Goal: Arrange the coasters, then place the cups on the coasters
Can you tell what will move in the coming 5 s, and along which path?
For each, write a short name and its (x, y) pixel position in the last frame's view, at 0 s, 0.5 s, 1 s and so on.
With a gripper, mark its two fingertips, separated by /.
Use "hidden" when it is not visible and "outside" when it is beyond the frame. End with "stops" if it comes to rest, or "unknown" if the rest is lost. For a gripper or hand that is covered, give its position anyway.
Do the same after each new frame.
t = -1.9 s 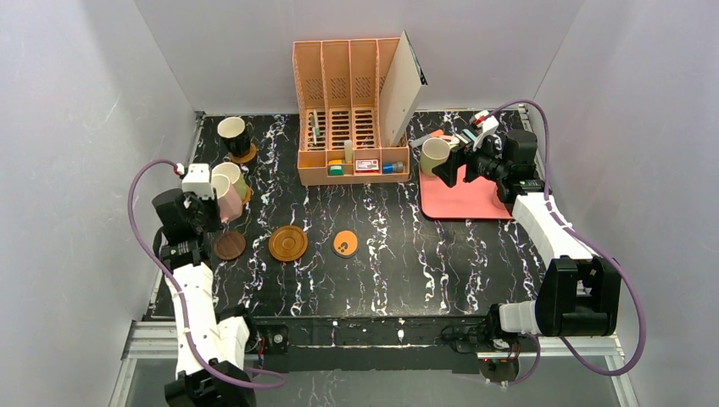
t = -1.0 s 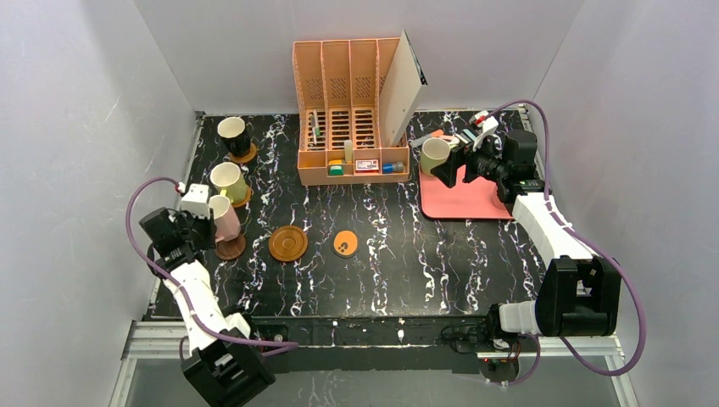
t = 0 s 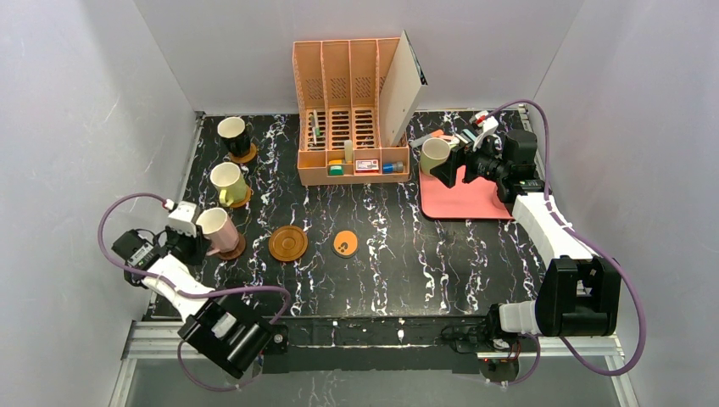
left gripper: (206, 245)/(210, 250) (207, 245)/(211, 249) (209, 247)/(214, 251) (210, 248)/(215, 251) (211, 251)/(215, 254) (208, 250)/(213, 253) (210, 251)/(214, 255) (208, 251)/(213, 254) (204, 249)/(215, 257) (197, 243)/(213, 257) (190, 236)/(211, 256)

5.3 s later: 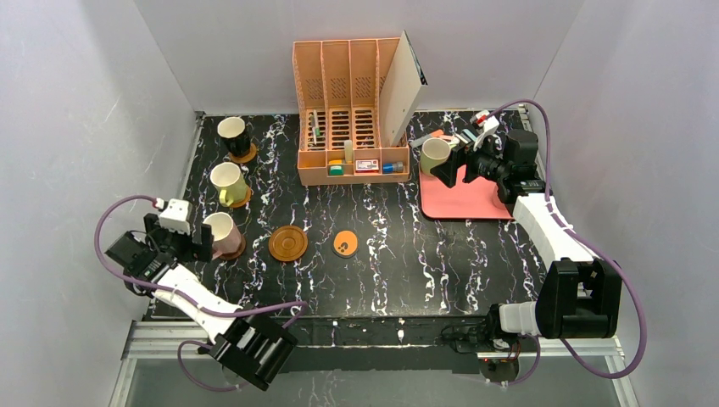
left gripper: (185, 233)/(209, 255) (188, 211)/(217, 216) (245, 190)/(269, 201) (263, 215)/(285, 232) (261, 244)/(282, 262) (262, 252)/(282, 272) stops
right gripper: (431, 171)/(466, 182) (431, 171)/(466, 182) (432, 171)/(466, 182) (437, 171)/(468, 182) (440, 165)/(469, 174) (441, 146)/(469, 154) (440, 141)/(467, 150) (439, 145)/(466, 153) (435, 148)/(462, 155) (428, 150)/(452, 153) (425, 152)/(448, 153)

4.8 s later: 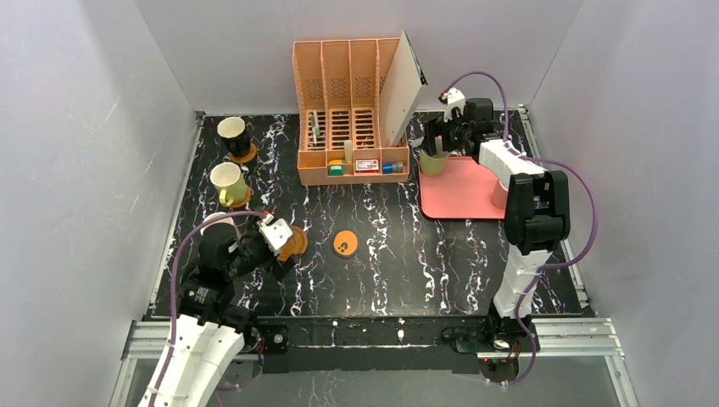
sage green mug: (435, 157) (435, 159) (435, 165) (436, 172) stops
right gripper: (425, 151)/(447, 152) (425, 154)/(450, 154) (425, 160)/(453, 160) (428, 171)/(458, 170) (435, 179)/(465, 181) (439, 187)/(469, 189) (440, 188)/(468, 191) (440, 186)/(466, 190) (439, 189)/(463, 193) (441, 189)/(459, 194) (444, 186)/(452, 192)

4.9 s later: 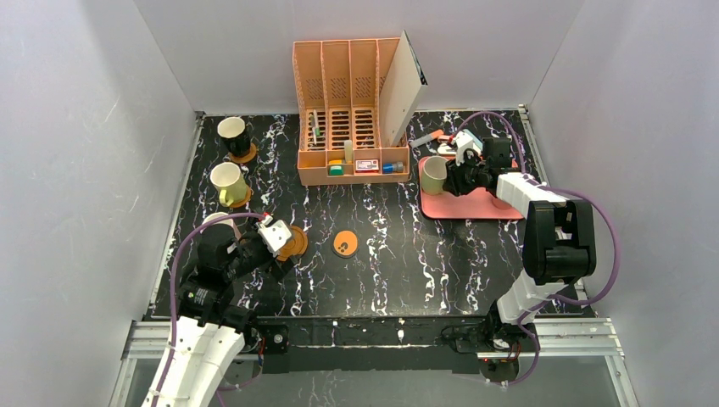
sage green mug: (436, 175) (437, 173) (439, 173) (440, 164) (423, 168) (393, 186) (370, 198) (343, 194) (324, 201) (306, 225) (299, 227)
left gripper: (262, 257)/(282, 278) (262, 257)/(282, 278) (262, 257)/(282, 278) (262, 257)/(282, 278) (262, 257)/(282, 278) (261, 257)/(282, 277) (261, 255)/(282, 276) (236, 230)/(276, 256) (219, 220)/(268, 248) (209, 223)/(262, 247) (208, 223)/(262, 248)
right gripper: (444, 187)/(453, 192) (445, 184)/(450, 189) (447, 183)/(451, 188) (447, 175)/(452, 180) (432, 180)/(436, 185) (404, 196)/(409, 201) (383, 206)/(388, 210) (356, 199)/(360, 204) (337, 205)/(341, 210) (320, 228)/(323, 233) (312, 230)/(316, 235)

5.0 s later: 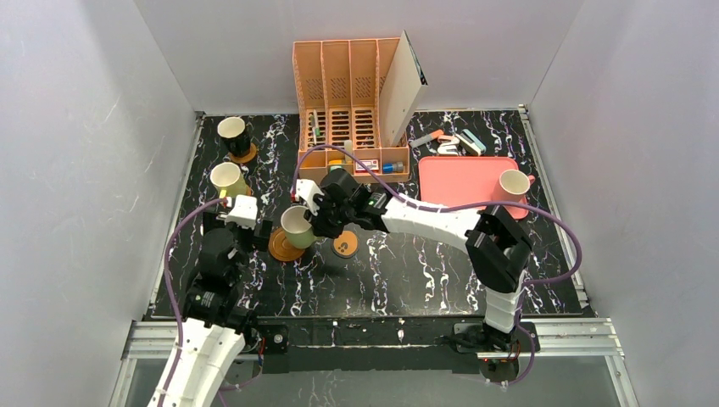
sage green mug: (299, 227) (297, 226) (293, 228) (289, 230) stops
right gripper: (312, 230)/(316, 235) (310, 229)/(313, 234) (307, 232)/(310, 236) (303, 233)/(307, 237) (300, 232)/(303, 236) (298, 233)/(302, 237) (293, 230)/(304, 241) (289, 235)/(311, 251) (291, 234)/(318, 249) (309, 216)/(336, 231) (339, 186)/(363, 204)

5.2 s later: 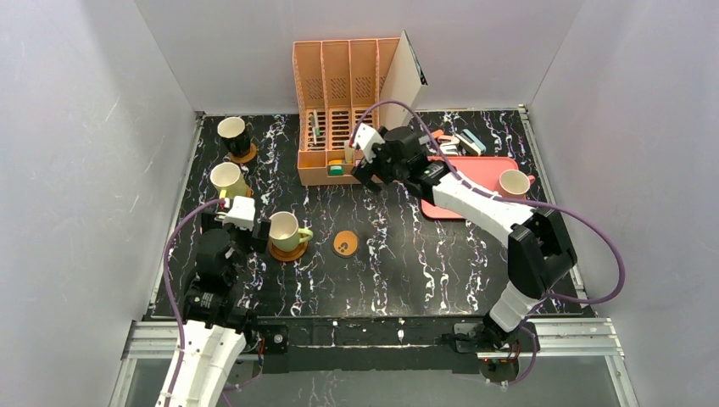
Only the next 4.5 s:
right gripper: (353, 172)/(376, 191) (389, 156)/(408, 181) (429, 141)/(439, 166) (489, 139)/(492, 168) (527, 148)/(525, 178) (522, 165)/(517, 194) (524, 160)/(513, 187) (526, 146)/(513, 172) (530, 152)/(511, 178) (532, 157)/(510, 183)

